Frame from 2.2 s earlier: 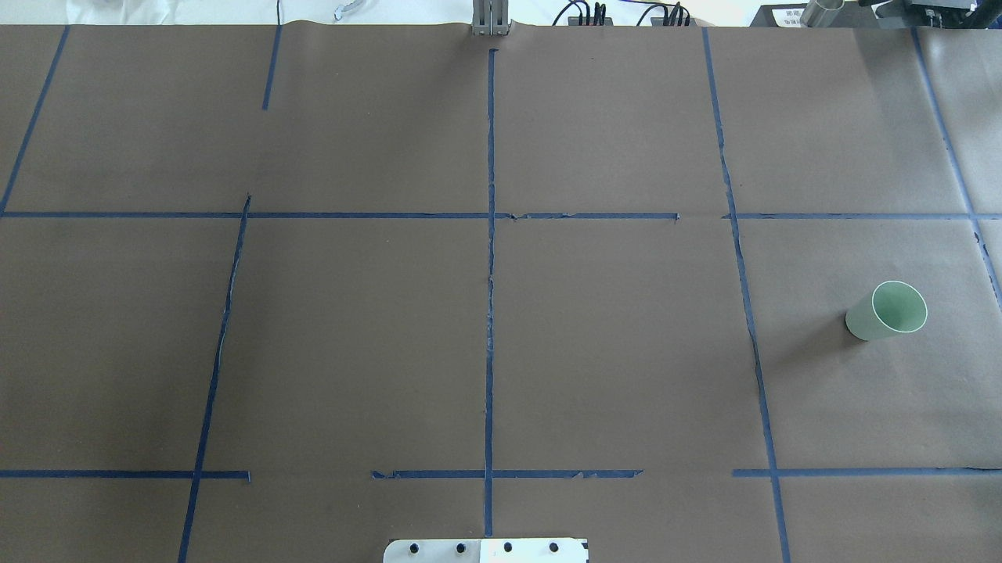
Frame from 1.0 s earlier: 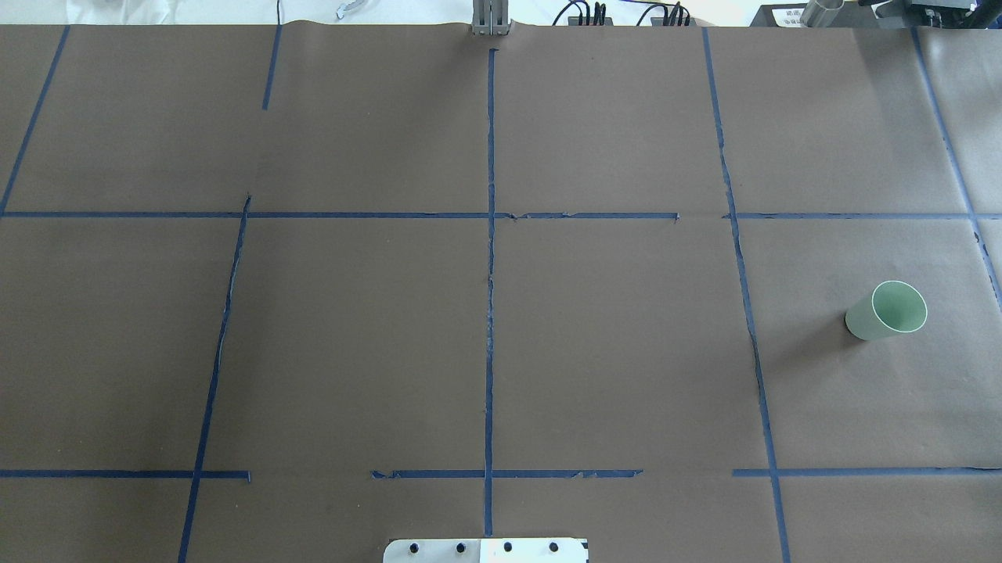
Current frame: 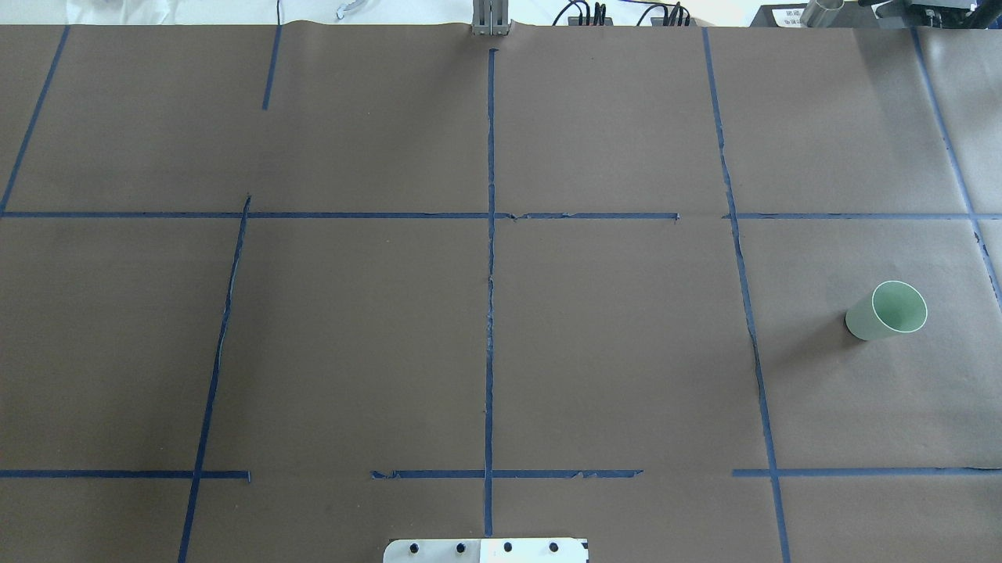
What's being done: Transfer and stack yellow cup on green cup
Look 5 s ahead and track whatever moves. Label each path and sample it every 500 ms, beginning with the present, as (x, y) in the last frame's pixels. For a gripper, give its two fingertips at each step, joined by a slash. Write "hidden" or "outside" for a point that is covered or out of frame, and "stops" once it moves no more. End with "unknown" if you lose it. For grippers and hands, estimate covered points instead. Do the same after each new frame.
robot's left gripper: outside outside outside outside/(6, 276) outside/(43, 277) outside/(30, 284) outside outside outside outside outside

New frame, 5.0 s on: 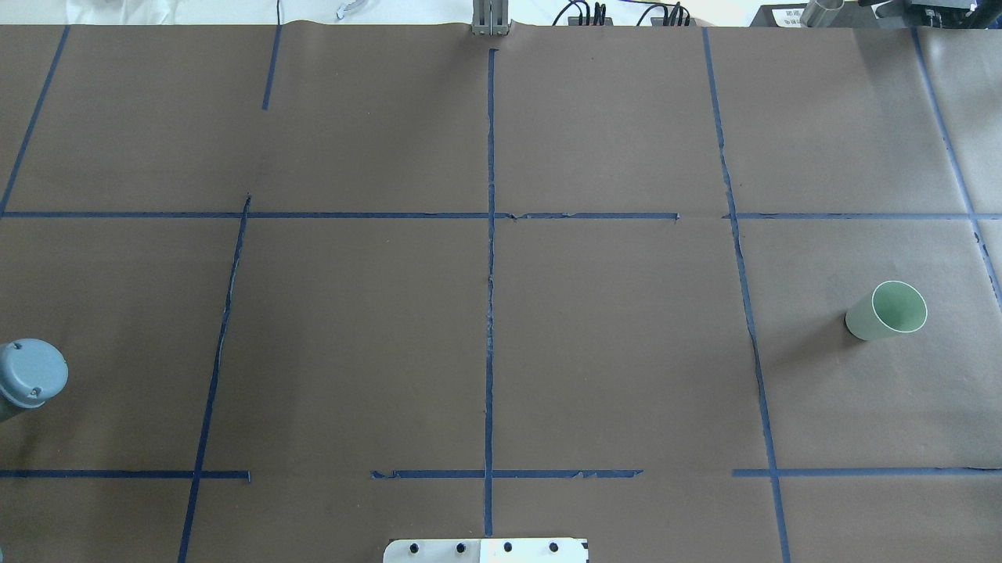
robot's left gripper: outside outside outside outside outside outside outside outside outside outside (15, 194)/(57, 172)
robot's right gripper: outside outside outside outside outside outside outside outside outside outside (1000, 256)/outside

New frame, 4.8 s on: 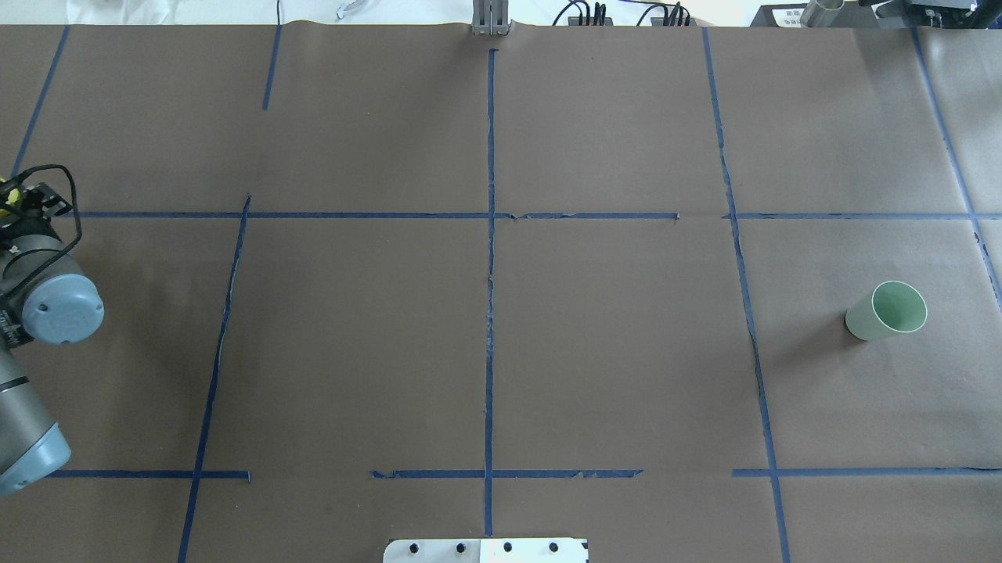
yellow cup: (3, 200) (56, 158) (178, 143) (291, 163) (346, 190) (383, 215) (407, 234) (406, 241) (408, 250) (416, 261) (421, 265)
robot's left gripper: outside/(23, 191) (83, 160)/(126, 144) (192, 149)/(235, 146) (296, 173)/(335, 181) (361, 197)/(394, 217) (398, 225)/(428, 253) (407, 229)/(434, 262) (404, 236)/(429, 272) (408, 240)/(432, 277) (416, 254)/(440, 291) (425, 256)/(448, 294)
robot's right gripper: outside (971, 259)/outside (862, 224)/(908, 215) (748, 193)/(802, 197) (629, 192)/(690, 205) (562, 194)/(626, 210) (525, 201)/(590, 219) (492, 206)/(557, 223) (463, 225)/(528, 240) (435, 236)/(499, 250) (432, 252)/(495, 267)

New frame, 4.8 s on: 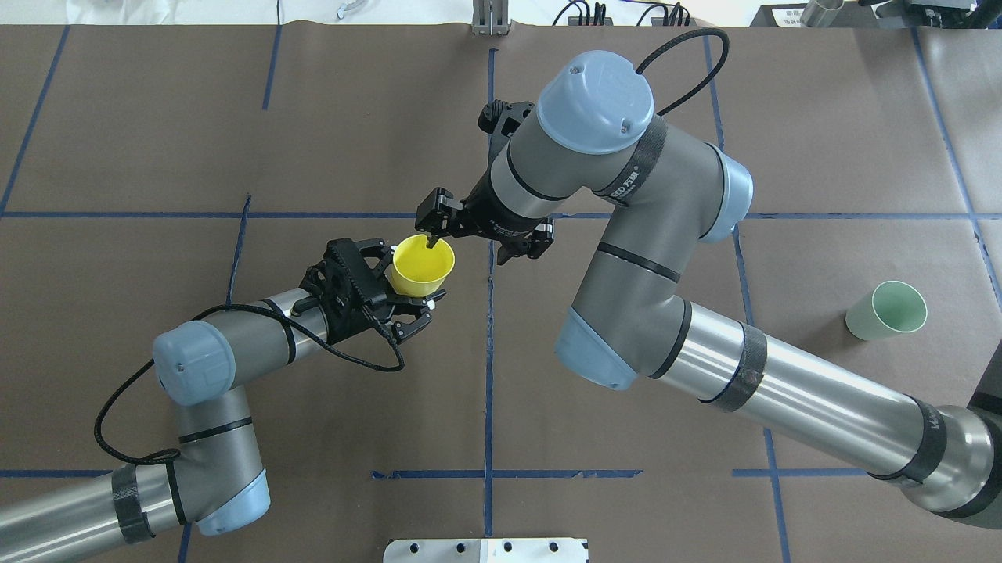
yellow cup: (420, 266) (423, 265) (424, 263) (430, 262) (429, 261) (465, 219) (522, 160) (644, 162) (766, 165) (882, 169) (896, 209)
robot's left gripper: (422, 256)/(445, 294) (428, 254)/(452, 293) (429, 252)/(454, 290) (426, 250)/(454, 291) (421, 244)/(454, 292) (420, 244)/(454, 293) (421, 245)/(454, 294) (424, 246)/(458, 295) (416, 230)/(452, 279) (376, 183)/(420, 224) (346, 167)/(394, 199)
robot's right gripper: (431, 246)/(495, 261) (432, 260)/(494, 274) (436, 275)/(482, 284) (447, 282)/(462, 285) (445, 279)/(453, 281) (466, 230)/(469, 232) (582, 164)/(585, 166) (721, 150)/(723, 152) (841, 170)/(843, 171) (905, 182)/(908, 183) (941, 212)/(944, 213)

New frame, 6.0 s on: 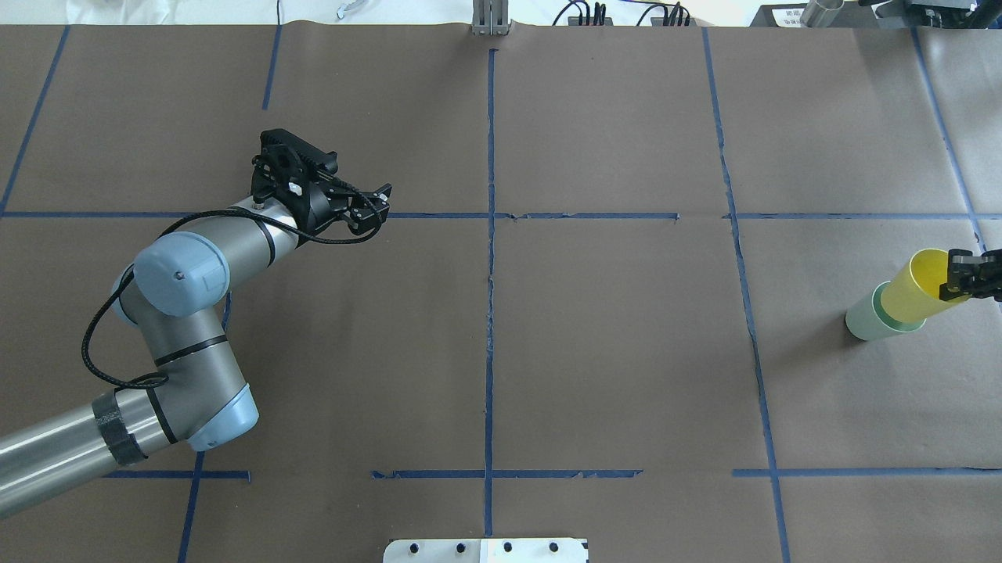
yellow cup: (922, 286) (920, 292) (913, 297) (905, 302) (897, 306) stops
robot's left gripper: (341, 162)/(390, 191) (341, 162)/(390, 191) (341, 162)/(391, 191) (339, 164)/(388, 193) (308, 152)/(358, 180) (216, 118)/(274, 140) (105, 88)/(170, 108) outside/(24, 102) outside outside outside
robot's right gripper: (942, 299)/(946, 300) (940, 301)/(943, 302) (940, 300)/(945, 301) (918, 292)/(960, 301) (922, 254)/(988, 272) (949, 218)/outside (979, 200)/outside outside outside outside outside

